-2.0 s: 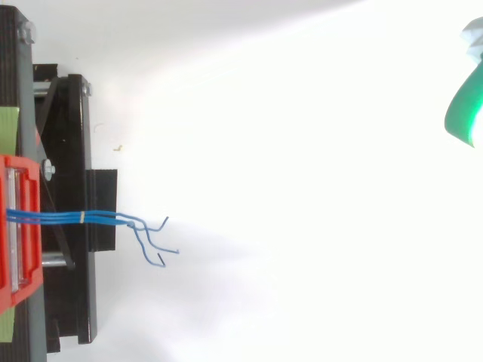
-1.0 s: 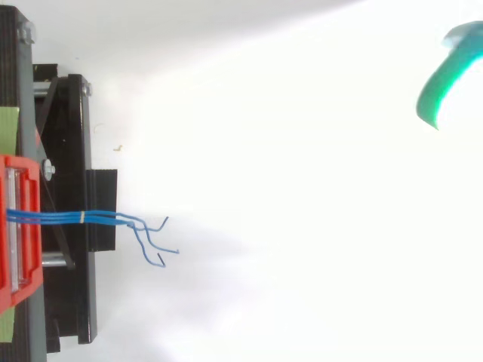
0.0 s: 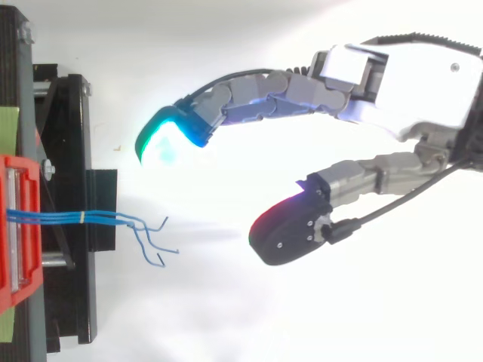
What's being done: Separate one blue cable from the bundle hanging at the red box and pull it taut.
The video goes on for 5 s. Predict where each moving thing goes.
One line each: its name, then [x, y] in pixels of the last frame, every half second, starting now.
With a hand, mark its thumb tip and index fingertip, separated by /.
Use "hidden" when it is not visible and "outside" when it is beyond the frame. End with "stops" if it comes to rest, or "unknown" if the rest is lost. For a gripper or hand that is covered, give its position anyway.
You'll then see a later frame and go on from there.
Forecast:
blue cable: [92, 220] [92, 220] [92, 220] [92, 220] [92, 220] [92, 220] [92, 220] [92, 219] [100, 224] [108, 228] [114, 228]
blue cable: [101, 213] [101, 213] [101, 214] [101, 214] [101, 214] [101, 215] [101, 215] [101, 214] [107, 222] [113, 228] [118, 232]
blue cable: [104, 222] [104, 222] [104, 222] [104, 222] [104, 222] [104, 222] [104, 222] [104, 222] [111, 229] [118, 236] [124, 238]
five-fingered robot hand: [246, 246]/[149, 173] [200, 250]/[125, 195] [183, 262]/[111, 211] [167, 275]/[96, 227] [150, 287]/[82, 243] [139, 293]/[80, 256] [138, 287]/[85, 252] [134, 270]/[78, 241] [129, 275]/[84, 254] [124, 278]/[88, 264] [124, 273]/[92, 263]

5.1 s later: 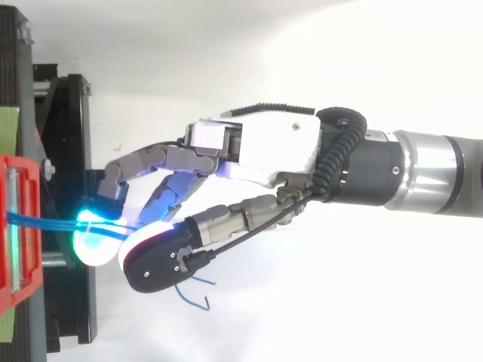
blue cable: [115, 228] [130, 233] [133, 234] [133, 227] [133, 213] [136, 205] [136, 209] [135, 213] [135, 216] stops
blue cable: [119, 232] [132, 235] [135, 237] [137, 232] [137, 217] [139, 210] [139, 213] [140, 217] [140, 220] stops
blue cable: [125, 238] [140, 241] [142, 242] [142, 235] [141, 220] [141, 213] [142, 217] [143, 220] [143, 224] stops
five-fingered robot hand: [124, 271]/[93, 263] [134, 292]/[97, 271] [131, 286]/[98, 270] [127, 265]/[99, 259] [130, 245]/[100, 236] [132, 240]/[100, 224] [128, 246]/[101, 231] [125, 252]/[102, 239] [121, 258]/[103, 246] [117, 256]/[102, 247] [114, 253]/[102, 249]

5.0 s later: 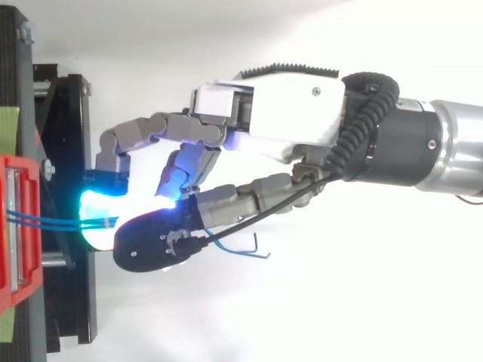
blue cable: [135, 219] [135, 224] [134, 228] [133, 234] [130, 241] [131, 242] [128, 244] [130, 245] [130, 246] stops
blue cable: [140, 223] [137, 228] [133, 233] [129, 240] [128, 250] [128, 250] [126, 253] [127, 255] [126, 256] [122, 259] [122, 260]
blue cable: [142, 226] [140, 231] [138, 236] [135, 243] [132, 254] [133, 254] [130, 258] [131, 259] [130, 260] [126, 262] [126, 263]
five-fingered robot hand: [114, 253]/[102, 249] [119, 263]/[107, 251] [124, 273]/[113, 253] [132, 285]/[118, 257] [144, 300]/[122, 263] [136, 294]/[122, 264] [141, 298]/[124, 266] [148, 304]/[125, 267] [143, 303]/[129, 269] [147, 308]/[130, 271] [148, 308]/[131, 271]

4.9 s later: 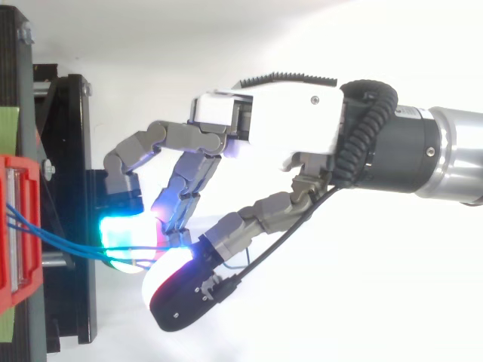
blue cable: [128, 248] [130, 247] [125, 247] [127, 247] [128, 247] [135, 246] [139, 245] [140, 245] [144, 242] [145, 234] [148, 236]
blue cable: [122, 260] [123, 261] [120, 262] [117, 266] [115, 270] [94, 279] [80, 285] [81, 281] stops
blue cable: [126, 262] [126, 263] [123, 263] [121, 269] [119, 275] [96, 286] [78, 293] [81, 289] stops
five-fingered robot hand: [150, 310]/[131, 271] [140, 301]/[131, 271] [143, 305]/[133, 271] [148, 309]/[136, 272] [152, 313]/[140, 273] [143, 298]/[142, 273] [133, 285]/[143, 272] [131, 284]/[144, 272] [133, 281]/[145, 270] [138, 267]/[150, 260] [140, 269]/[150, 261]

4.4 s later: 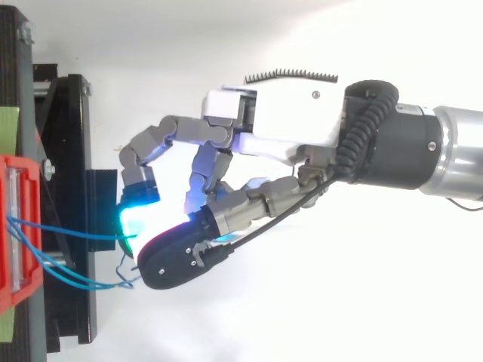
blue cable: [145, 234] [148, 235] [150, 237] [152, 232] [148, 206] [148, 203] [148, 194] [149, 199] [147, 194] [146, 193] [145, 187]
blue cable: [82, 278] [81, 279] [80, 280] [80, 281] [82, 279] [82, 277] [82, 268] [81, 267] [80, 268] [80, 268] [82, 262]
blue cable: [82, 287] [82, 288] [81, 289] [81, 289] [81, 286] [81, 283] [81, 272] [81, 270] [80, 271] [80, 271] [82, 265]
five-fingered robot hand: [138, 266]/[149, 260] [140, 269]/[150, 261] [141, 272]/[151, 262] [142, 272]/[150, 263] [140, 265]/[148, 262] [140, 259]/[145, 257] [125, 213]/[142, 232] [124, 214]/[141, 232] [132, 238]/[141, 235] [130, 223]/[141, 235] [123, 195]/[137, 219]

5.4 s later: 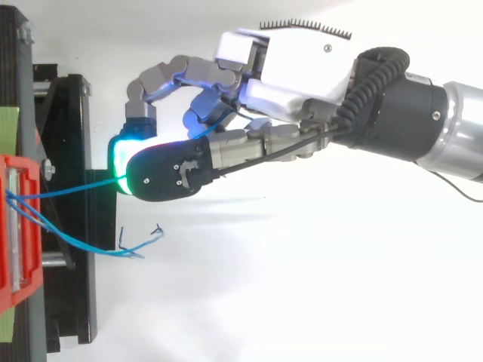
blue cable: [146, 170] [148, 176] [150, 185] [151, 207] [151, 218] [151, 225] [151, 230] [151, 233] [158, 233] [174, 222] [178, 216]
blue cable: [85, 246] [83, 249] [81, 254] [78, 262] [77, 267] [77, 269] [76, 271] [77, 270] [81, 259] [84, 252] [85, 250]
blue cable: [85, 249] [83, 252] [81, 256] [78, 265] [77, 270] [77, 272] [76, 274] [77, 273] [80, 263] [85, 258] [89, 258]
five-fingered robot hand: [125, 180]/[137, 195] [127, 192]/[138, 200] [129, 207]/[139, 209] [133, 231]/[144, 227] [133, 242]/[146, 236] [136, 248]/[150, 242] [139, 252]/[152, 247] [142, 255]/[155, 249] [165, 251]/[176, 245] [201, 236]/[208, 230] [207, 231]/[213, 223]

